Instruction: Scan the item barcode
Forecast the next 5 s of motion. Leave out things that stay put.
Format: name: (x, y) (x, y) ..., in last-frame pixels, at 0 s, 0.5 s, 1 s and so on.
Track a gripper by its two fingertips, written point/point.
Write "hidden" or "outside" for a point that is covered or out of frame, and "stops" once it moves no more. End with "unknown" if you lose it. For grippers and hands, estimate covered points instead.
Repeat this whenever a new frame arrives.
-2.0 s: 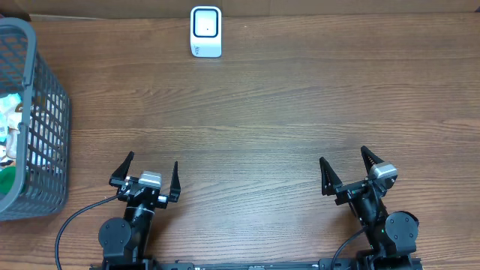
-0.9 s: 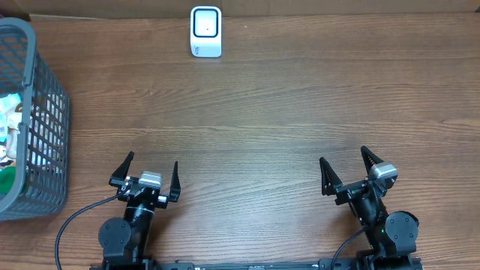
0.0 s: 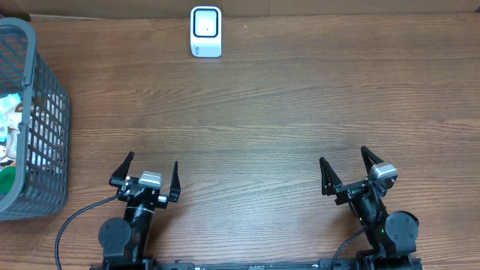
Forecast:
robot's left gripper: (134, 153)/(174, 163) (134, 153)/(174, 163) (134, 153)/(174, 163) (134, 153)/(174, 163) (132, 152)/(174, 161) (125, 122)/(170, 136) (121, 76)/(166, 84) (16, 87)/(56, 61) outside outside outside/(14, 161)

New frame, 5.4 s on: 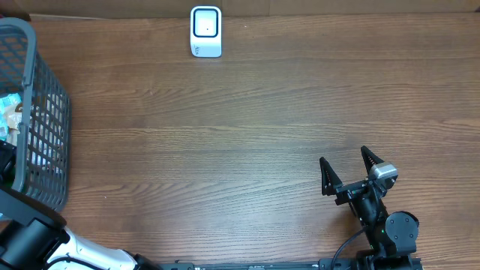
jar with green lid: (6, 179) hidden hidden hidden hidden (205, 107) (212, 136) (206, 141) stops
robot's left gripper: outside/(21, 163) (11, 196)/(30, 170) (7, 187)/(24, 164) outside (100, 49)/(128, 38) (198, 104)/(222, 102) (196, 135)/(219, 131) (183, 136)/(218, 129) (22, 84)/(64, 54) outside outside/(18, 113)

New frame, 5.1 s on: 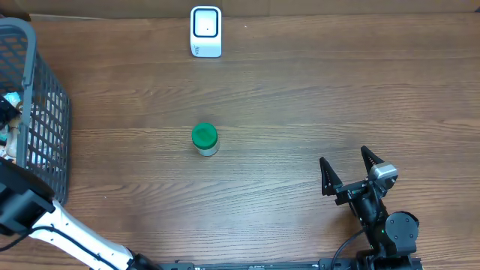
jar with green lid: (205, 140) (205, 140) (205, 140) (205, 140) (205, 140) (205, 140) (213, 141) (223, 143) (227, 143) stops
beige and brown snack pouch: (13, 135) (13, 135) (12, 129) (8, 89) (82, 68) (148, 113) (164, 127) (168, 133) (164, 130) stops
robot's left gripper: outside/(21, 114) (19, 132)/(32, 121) (24, 123)/(25, 123) outside (84, 57)/(84, 57) (153, 104)/(153, 104) (183, 132)/(183, 132) (180, 129)/(193, 125) (168, 100)/(178, 97) (198, 91)/(198, 91) (194, 87)/(194, 87)

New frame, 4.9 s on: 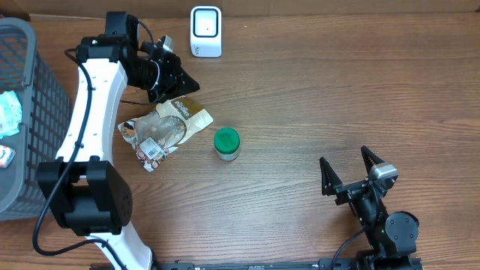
beige and brown snack pouch: (164, 130) (164, 130) (164, 130) (174, 136) (180, 140) stops
robot's left gripper: (198, 87)/(198, 86) (152, 85)/(154, 85) (133, 92)/(152, 93) (149, 113)/(166, 113) (166, 118)/(183, 116) (21, 58)/(57, 39) outside outside/(14, 131) outside/(18, 138) outside/(16, 149) (3, 167)/(3, 167)

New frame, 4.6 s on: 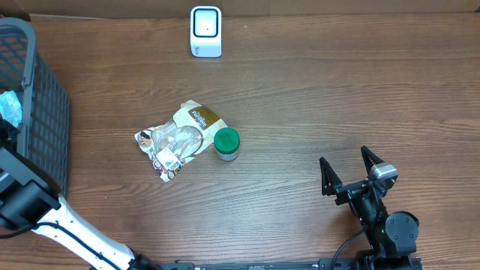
robot's left gripper: outside/(14, 153) (6, 167)/(6, 166) outside (138, 51)/(139, 51) (249, 88)/(249, 88) (242, 105)/(263, 110) (70, 36)/(101, 23) outside outside/(9, 93) (5, 112)/(20, 101) outside

